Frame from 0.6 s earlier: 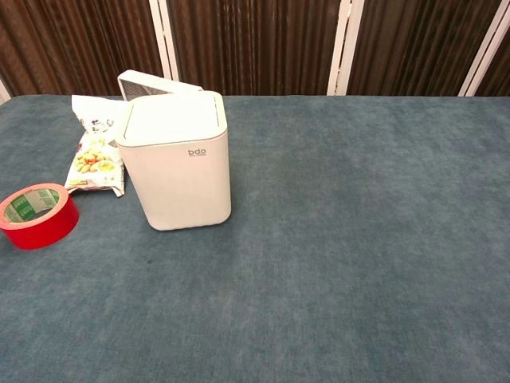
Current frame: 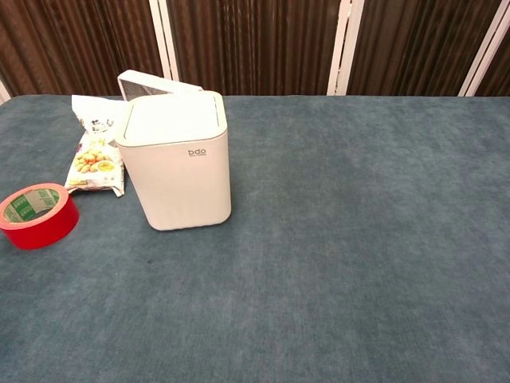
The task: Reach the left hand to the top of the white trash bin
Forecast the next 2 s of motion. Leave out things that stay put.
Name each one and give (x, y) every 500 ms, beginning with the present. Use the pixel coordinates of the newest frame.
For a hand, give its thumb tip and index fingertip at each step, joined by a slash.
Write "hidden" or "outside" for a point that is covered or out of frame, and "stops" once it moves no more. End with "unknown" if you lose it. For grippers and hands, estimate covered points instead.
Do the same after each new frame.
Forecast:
left robot hand: outside (83, 167)/(122, 93) (131, 186)/(167, 124) (137, 193)/(172, 129) (136, 190)/(172, 126)

